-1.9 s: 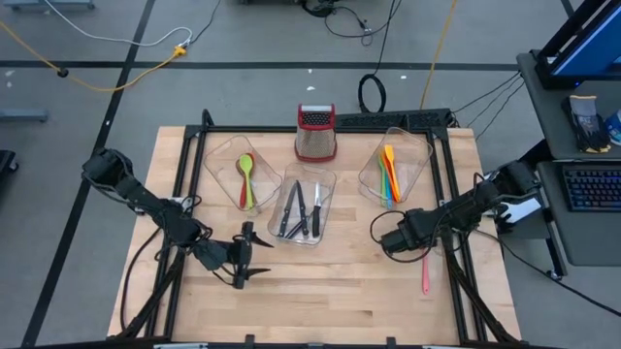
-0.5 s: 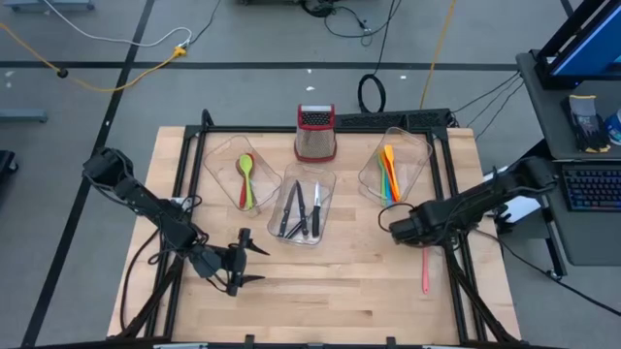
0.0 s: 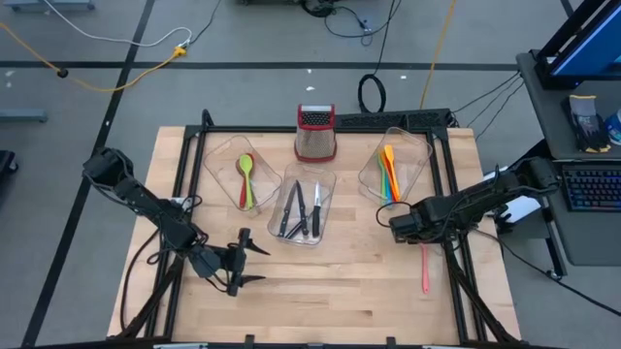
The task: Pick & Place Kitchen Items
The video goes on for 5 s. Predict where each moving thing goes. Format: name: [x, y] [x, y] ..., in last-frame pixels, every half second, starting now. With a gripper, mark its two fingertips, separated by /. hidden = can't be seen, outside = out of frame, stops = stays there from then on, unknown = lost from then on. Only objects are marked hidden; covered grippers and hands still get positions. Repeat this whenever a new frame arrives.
pink silicone spoon: [424, 260] [424, 260] [424, 260] [424, 260] [424, 260] [424, 260] [424, 260] [423, 260] [421, 260] [404, 258] [386, 256]
robot's right gripper: [425, 238]/[436, 237] [430, 238]/[432, 238] [423, 241]/[423, 241] [420, 245]/[420, 245] [408, 255]/[414, 255] [415, 259]/[420, 259] [424, 260]/[428, 260] [420, 255]/[424, 255] [421, 252]/[423, 252] [421, 254]/[421, 254] [386, 258]/[386, 258]

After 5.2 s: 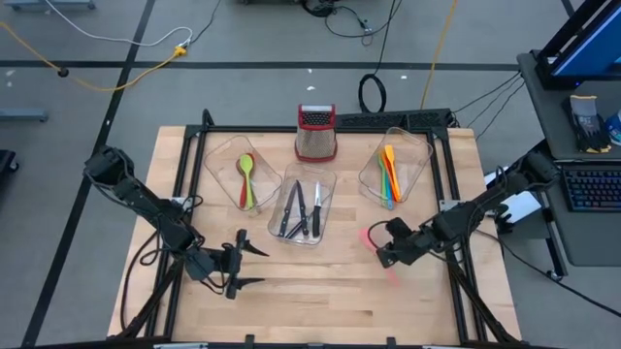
robot's left gripper: [269, 257]/[265, 280] [269, 257]/[266, 280] [269, 257]/[266, 280] [270, 256]/[266, 279] [270, 256]/[266, 279] [270, 256]/[266, 279] [270, 256]/[266, 279] [270, 256]/[266, 279] [263, 253]/[258, 275] [256, 247]/[250, 269] [256, 247]/[250, 270]
robot's right gripper: [381, 257]/[381, 257] [381, 252]/[381, 252] [368, 249]/[372, 245] [361, 246]/[365, 241] [357, 243]/[361, 239] [357, 241]/[361, 237] [353, 245]/[364, 235] [344, 253]/[353, 237] [361, 252]/[376, 236] stops

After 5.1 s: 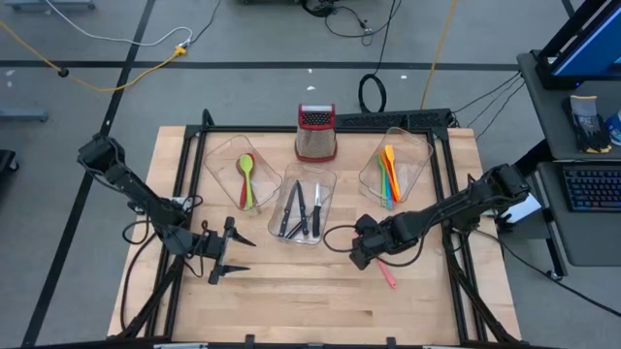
pink silicone spoon: [375, 257] [375, 257] [374, 256] [381, 252] [386, 215] [389, 174] [393, 158] [393, 163] [393, 168] stops
robot's right gripper: [357, 253]/[373, 238] [360, 250]/[375, 237] [371, 241]/[382, 233] [375, 236]/[378, 234] [367, 216]/[369, 214] [393, 141]/[397, 140] [392, 134]/[396, 134] [399, 147]/[403, 148] [390, 156]/[394, 156] [386, 159]/[395, 159] [384, 155]/[395, 154]

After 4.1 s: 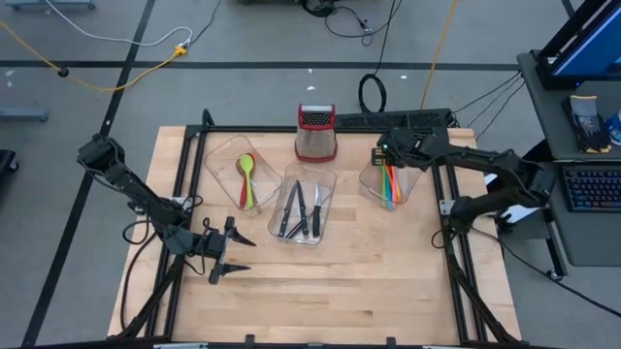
robot's left gripper: [256, 247]/[251, 269] [256, 247]/[251, 269] [257, 242]/[253, 264] [262, 229]/[255, 250] [253, 214]/[247, 236] [247, 214]/[242, 235] [243, 214]/[236, 235] [241, 218]/[232, 240] [244, 215]/[238, 236] [244, 211]/[240, 231] [244, 211]/[240, 231]
robot's right gripper: [390, 157]/[394, 157] [384, 159]/[396, 159] [384, 156]/[393, 154] [366, 187]/[367, 186] [384, 199]/[384, 199] [384, 208]/[384, 208] [389, 202]/[389, 202] stops

